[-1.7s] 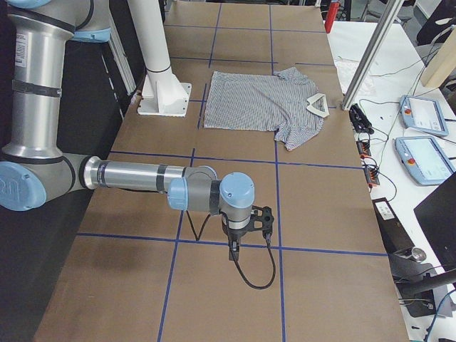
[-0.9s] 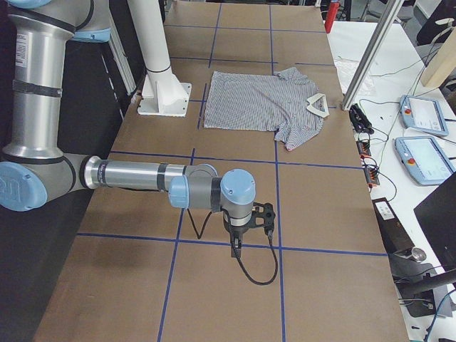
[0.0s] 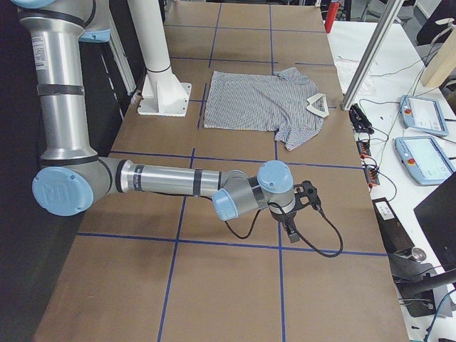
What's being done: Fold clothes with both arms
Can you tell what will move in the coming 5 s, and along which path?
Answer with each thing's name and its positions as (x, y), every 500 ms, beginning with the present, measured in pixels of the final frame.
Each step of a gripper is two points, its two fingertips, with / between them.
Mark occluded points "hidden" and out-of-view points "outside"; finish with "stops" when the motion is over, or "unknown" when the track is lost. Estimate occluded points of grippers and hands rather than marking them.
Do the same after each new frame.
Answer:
robot's right gripper: (284, 213)/(295, 236) (301, 179)/(307, 200) (306, 147)/(304, 161) (299, 137)/(296, 148) (293, 141)/(290, 150) (291, 144)/(288, 153) (290, 146)/(288, 154) (290, 148)/(289, 152) (292, 147)/(292, 147) (297, 123)/(297, 123) (301, 107)/(301, 107)

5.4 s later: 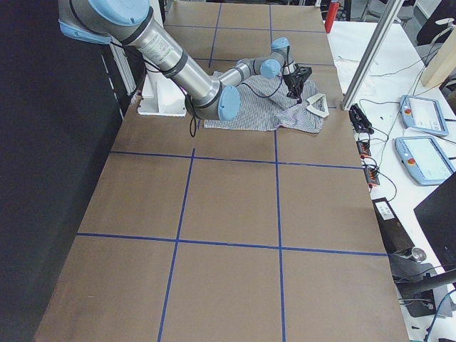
robot's left gripper: outside outside outside (294, 4)/(288, 10) (292, 32)/(288, 37) (292, 52)/(292, 56) (294, 62)/(294, 65) (294, 67)/(294, 70) (294, 68)/(294, 71) stops
robot's right gripper: (300, 104)/(300, 104) (300, 100)/(299, 102) (304, 93)/(300, 102) (308, 101)/(306, 113) (308, 126)/(311, 141) (302, 146)/(306, 163) (301, 148)/(305, 166) stops

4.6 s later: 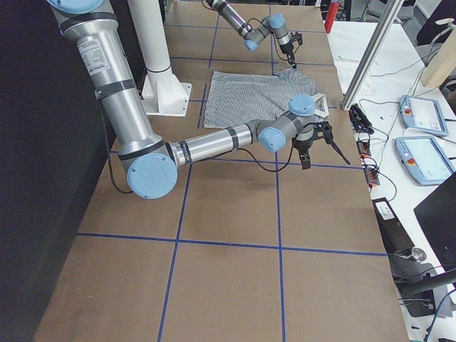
robot's left gripper: (295, 69)/(295, 69) (296, 71)/(296, 71) (291, 86)/(291, 86) (291, 87)/(291, 89) (283, 74)/(281, 83) (264, 65)/(260, 72) (237, 66)/(234, 72) (217, 72)/(217, 76) stops
robot's right gripper: (300, 151)/(305, 169) (300, 151)/(305, 168) (300, 151)/(305, 169) (301, 150)/(305, 167) (291, 132)/(294, 150) (254, 107)/(251, 122) (216, 103)/(211, 117) (209, 106)/(204, 119) stops

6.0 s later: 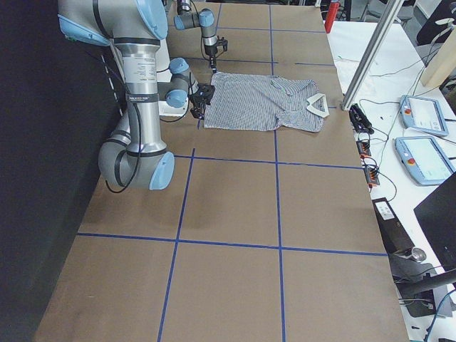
striped polo shirt: (261, 103) (261, 103) (261, 103) (261, 103) (261, 103) (261, 103) (261, 102) (248, 98) (255, 100) (263, 102) (266, 102)
robot's left gripper: (216, 74)/(216, 74) (216, 74)/(216, 74) (215, 75)/(215, 75) (215, 75)/(215, 75) (215, 75)/(215, 75) (215, 74)/(215, 74) (208, 57)/(208, 57) (209, 41)/(209, 41) (235, 43)/(235, 43) (255, 44)/(255, 44) (273, 55)/(273, 55)
robot's right gripper: (209, 106)/(204, 119) (211, 113)/(206, 124) (211, 118)/(206, 128) (210, 121)/(207, 127) (209, 123)/(208, 124) (208, 123)/(208, 123) (201, 106)/(200, 106) (196, 95)/(196, 95) (223, 90)/(223, 90) (251, 92)/(251, 92) (277, 106)/(277, 106)

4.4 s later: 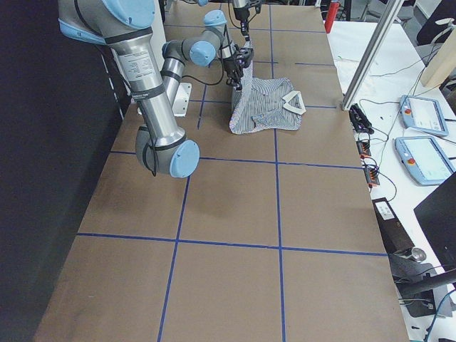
robot's left gripper: (252, 43)/(252, 43) (270, 53)/(270, 53) (282, 65)/(282, 66) (285, 72)/(285, 72) (283, 67)/(282, 71) (272, 58)/(268, 66) (262, 63)/(258, 70) (251, 73)/(249, 77) (247, 75)/(247, 78) (244, 77)/(244, 80) (243, 79)/(243, 80)
robot's right gripper: (246, 91)/(246, 91) (273, 103)/(273, 103) (288, 118)/(288, 118) (290, 126)/(290, 126) (290, 123)/(288, 130) (287, 123)/(285, 136) stops

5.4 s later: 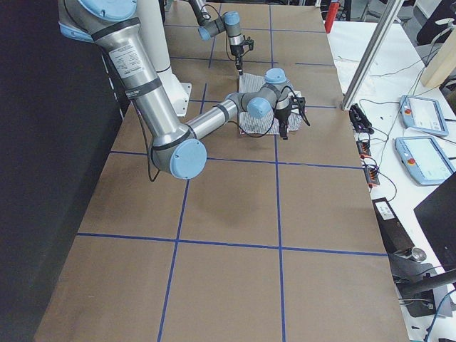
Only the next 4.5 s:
striped polo shirt: (269, 105) (267, 94) (274, 87) (281, 83) (285, 82) (286, 82) (286, 82) (286, 82) (286, 83) (285, 86)
robot's left gripper: (241, 74)/(241, 74) (257, 62)/(257, 62) (292, 61)/(292, 61) (309, 57)/(309, 58) (312, 46)/(308, 55) (312, 43)/(307, 53) stops
robot's right gripper: (287, 126)/(286, 139) (287, 126)/(286, 139) (287, 126)/(286, 139) (287, 126)/(286, 139) (288, 120)/(286, 133) (296, 101)/(290, 113) (293, 97)/(288, 106) (290, 99)/(285, 107) (288, 104)/(287, 105) (285, 105)/(285, 106)

